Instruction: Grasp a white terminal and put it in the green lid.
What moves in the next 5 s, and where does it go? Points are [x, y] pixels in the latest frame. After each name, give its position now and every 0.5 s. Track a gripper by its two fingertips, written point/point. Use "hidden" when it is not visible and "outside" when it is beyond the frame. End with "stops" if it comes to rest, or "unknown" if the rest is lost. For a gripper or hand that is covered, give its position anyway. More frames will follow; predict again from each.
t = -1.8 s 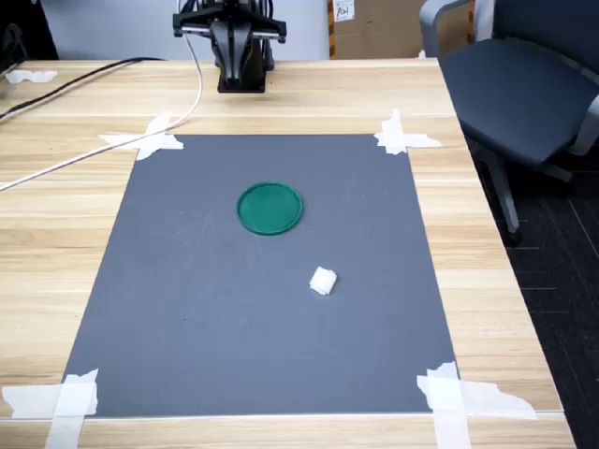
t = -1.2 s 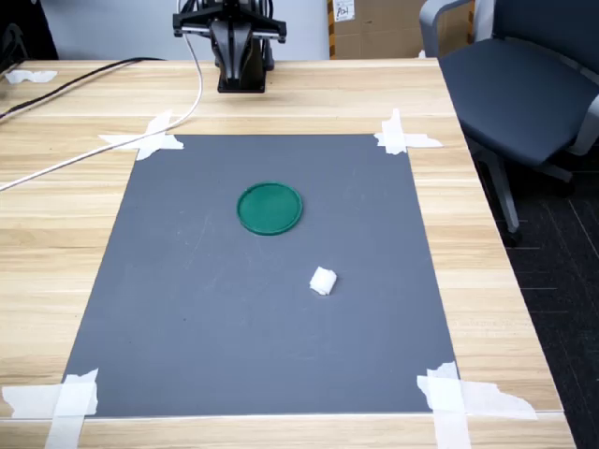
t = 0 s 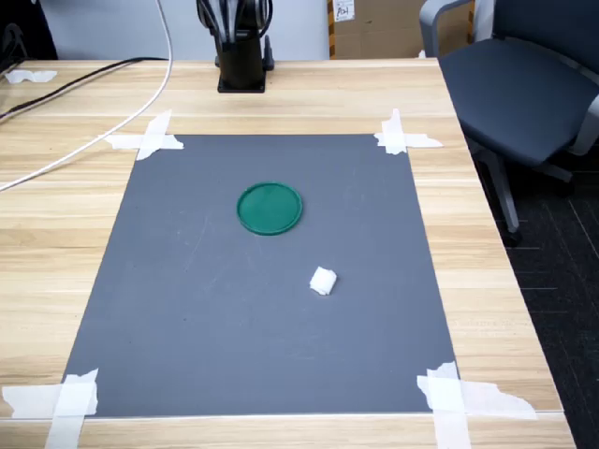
gripper: [232, 54]/[232, 54] [245, 59]/[245, 59] [246, 89]/[246, 89] [248, 122]/[213, 137] [274, 129]/[218, 155] [298, 158]/[254, 192] [308, 170]/[275, 208] [327, 189]/[300, 230] [334, 220]/[314, 262] [332, 240]/[311, 280] [333, 255]/[312, 295]

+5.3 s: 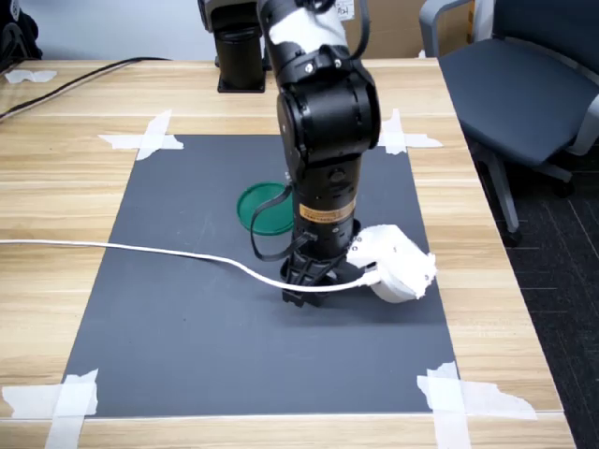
white terminal: hidden hidden [332, 270] [348, 175] [324, 102] [265, 144] [265, 165] [266, 185] [264, 196] [262, 210] [262, 210]
gripper: [332, 260]/[311, 300] [328, 270]/[315, 294] [333, 265]/[320, 287] [351, 168]/[333, 185] [322, 108]/[304, 120] [272, 145]/[253, 157] [276, 162]/[260, 178] [272, 178]/[257, 195] [271, 180]/[257, 199] [278, 178]/[255, 205] [275, 82]/[273, 82]

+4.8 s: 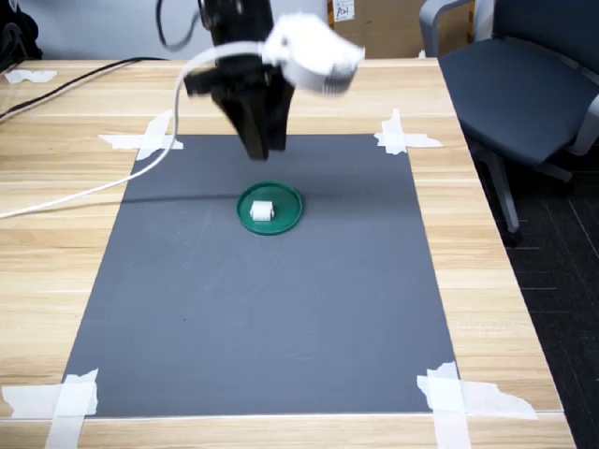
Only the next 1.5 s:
gripper: [278, 144]/[260, 153] outside outside [222, 48]/[222, 48]

